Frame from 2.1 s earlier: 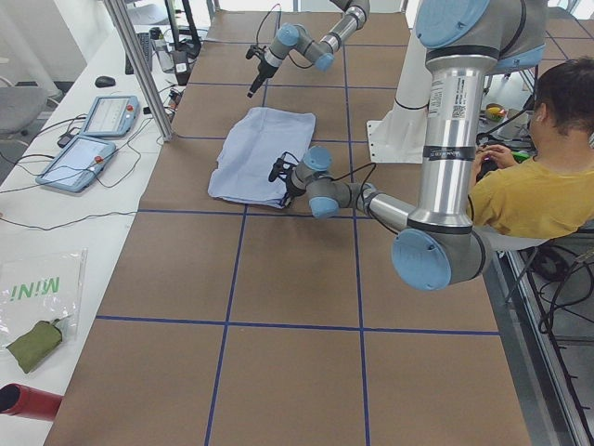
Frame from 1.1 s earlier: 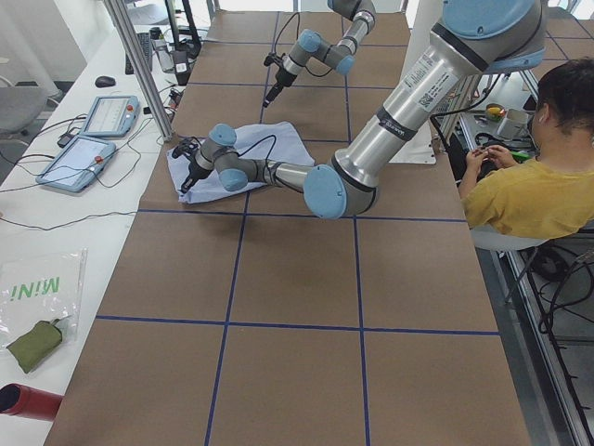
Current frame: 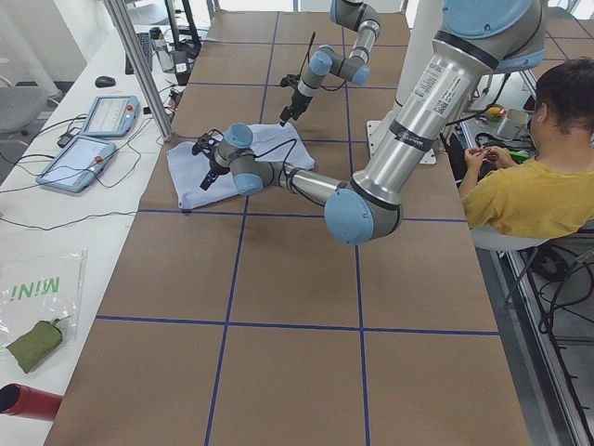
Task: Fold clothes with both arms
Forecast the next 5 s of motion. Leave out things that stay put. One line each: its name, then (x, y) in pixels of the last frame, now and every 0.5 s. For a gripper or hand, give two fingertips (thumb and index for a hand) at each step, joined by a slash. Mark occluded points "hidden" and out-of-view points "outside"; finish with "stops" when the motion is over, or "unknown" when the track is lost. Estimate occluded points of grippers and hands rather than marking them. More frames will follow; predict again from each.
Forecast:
robot's left gripper: (205, 188)/(218, 172) (206, 189)/(219, 173) (206, 189)/(219, 173) (206, 189)/(219, 173) (206, 189)/(219, 173) (215, 179)/(227, 162) (270, 174)/(275, 153) (300, 176)/(296, 158) (307, 172)/(303, 158) (314, 171)/(310, 157) (315, 171)/(312, 159)
robot's right gripper: (283, 126)/(295, 120) (284, 132)/(295, 126) (284, 134)/(294, 128) (283, 136)/(292, 131) stops

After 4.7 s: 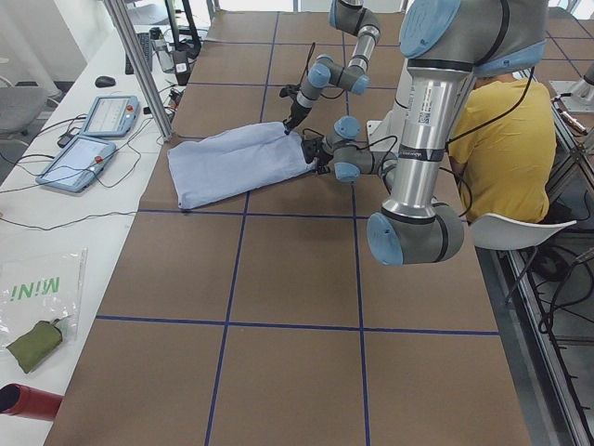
light blue shirt: (239, 162) (240, 161) (242, 159) (252, 155) (270, 146) (288, 138) (296, 135) (290, 136) (285, 138) (280, 140) (271, 139)
robot's left gripper: (315, 172)/(311, 159) (314, 169)/(312, 161) (311, 164)/(311, 164) (311, 145)/(311, 145) (328, 124)/(328, 124) (346, 117)/(345, 116) (335, 110)/(335, 110) (310, 110)/(310, 109) (285, 129)/(285, 129) (270, 139)/(270, 139) (257, 142)/(257, 142)
robot's right gripper: (287, 134)/(288, 134) (288, 134)/(288, 134) (288, 133)/(288, 133) (303, 120)/(303, 120) (334, 106)/(335, 106) (352, 93)/(352, 93) (336, 90)/(336, 90) (310, 87)/(310, 87) (285, 101)/(286, 100) (269, 118)/(269, 118) (264, 118)/(264, 118)

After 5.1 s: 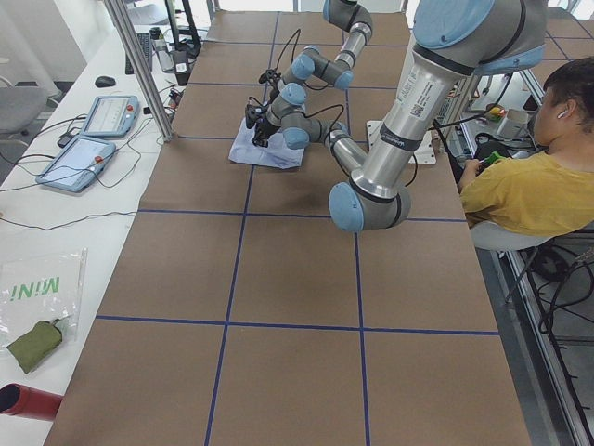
robot's left gripper: (254, 143)/(254, 143) (251, 145)/(251, 144) (242, 153)/(247, 139) (239, 158)/(247, 140) (239, 158)/(247, 140) (239, 159)/(247, 141) (239, 160)/(247, 142) (239, 160)/(247, 142) (241, 158)/(249, 140) (249, 163)/(259, 145) (242, 197)/(258, 179)
robot's right gripper: (263, 118)/(264, 117) (257, 116)/(262, 111) (256, 117)/(265, 107) (279, 120)/(286, 108) (296, 118)/(301, 106) (294, 124)/(300, 112) (292, 124)/(297, 111) (291, 126)/(295, 113) (288, 114)/(293, 104) (281, 90)/(286, 80) (279, 61)/(281, 50)

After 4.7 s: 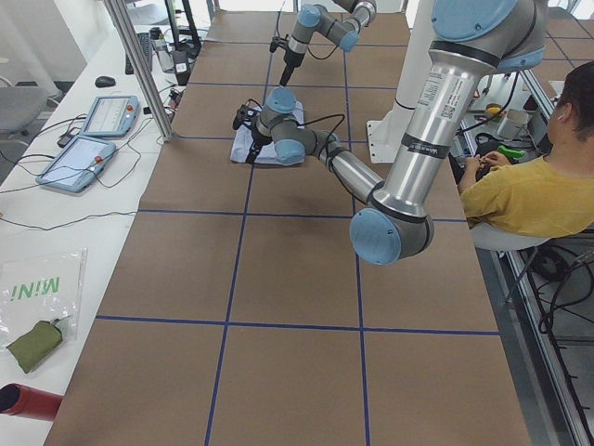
robot's left gripper: (250, 172)/(262, 154) (235, 218)/(255, 201) (224, 268)/(249, 249) (257, 309)/(275, 281) (297, 320)/(307, 287) (294, 319)/(304, 286) (281, 319)/(287, 285) (273, 321)/(280, 288) (273, 334)/(280, 300) stops
robot's right gripper: (280, 78)/(284, 68) (278, 48)/(280, 38) (292, 14)/(290, 4) (314, 3)/outside (321, 6)/outside stops

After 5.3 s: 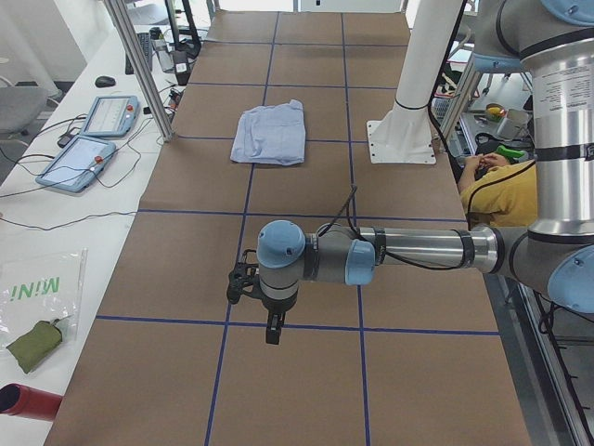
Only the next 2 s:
hand on the left: (483, 161)/(484, 155) (488, 156)/(490, 149) (494, 151)/(497, 144) outside outside
hand on the right: (491, 162)/(484, 159) (501, 153)/(499, 145) (510, 145)/(513, 133) outside outside

